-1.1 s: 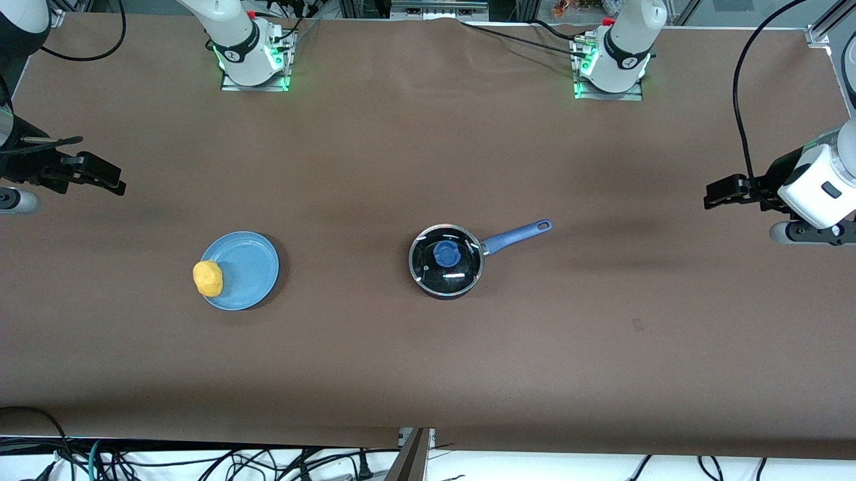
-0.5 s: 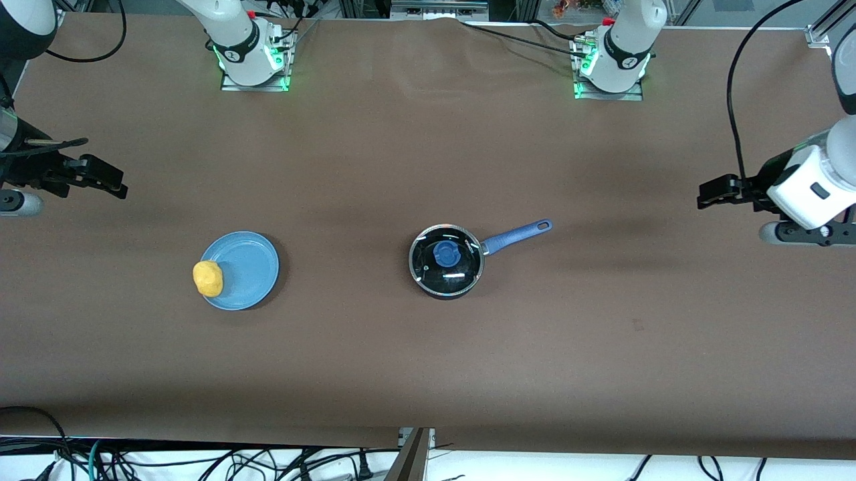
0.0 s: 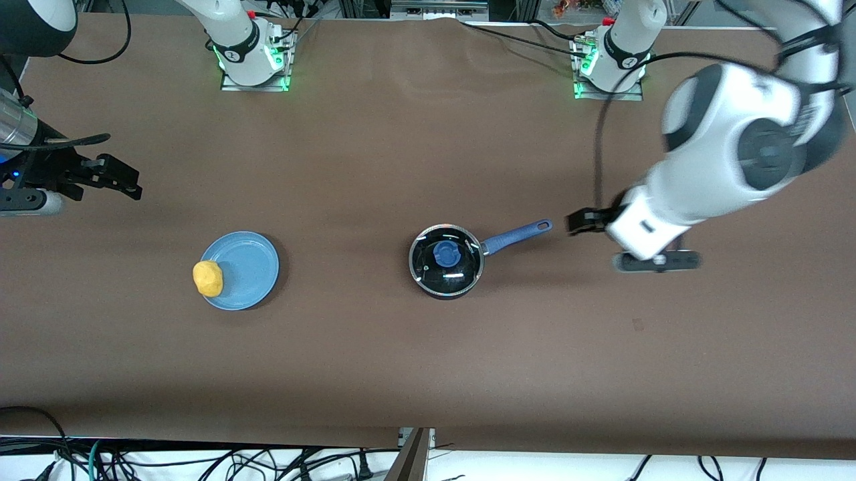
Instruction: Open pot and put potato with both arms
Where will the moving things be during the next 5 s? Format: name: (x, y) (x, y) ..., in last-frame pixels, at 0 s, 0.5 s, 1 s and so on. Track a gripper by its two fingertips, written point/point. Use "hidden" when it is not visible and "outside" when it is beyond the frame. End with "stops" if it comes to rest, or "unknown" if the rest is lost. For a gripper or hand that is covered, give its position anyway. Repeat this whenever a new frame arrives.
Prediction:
yellow potato: (207, 278) (207, 278) (207, 278) (207, 278) (207, 278) (210, 279) (219, 281) (229, 284) (306, 279) (398, 271) (410, 272)
glass lid with blue knob: (445, 261) (445, 261) (445, 261) (445, 261) (445, 261) (446, 261) (448, 261) (450, 262) (521, 271) (609, 281) (637, 272)
robot's left gripper: (578, 230)/(624, 229) (463, 247)/(503, 239) (431, 260)/(471, 254) (427, 262)/(466, 258) (428, 261)/(467, 260) (429, 259)/(465, 259) (434, 260)/(459, 260) (437, 260)/(462, 259) (487, 271)/(515, 274) (614, 279)/(643, 289) (686, 270)/(711, 283)
robot's right gripper: (83, 195)/(137, 194) (79, 195)/(132, 195) (75, 196)/(129, 196) (98, 223)/(148, 223) (162, 271)/(203, 271) (184, 273)/(221, 271) (190, 274)/(216, 273) (196, 280)/(221, 280) (290, 267)/(313, 274) (402, 261)/(420, 273) (412, 260)/(439, 279)

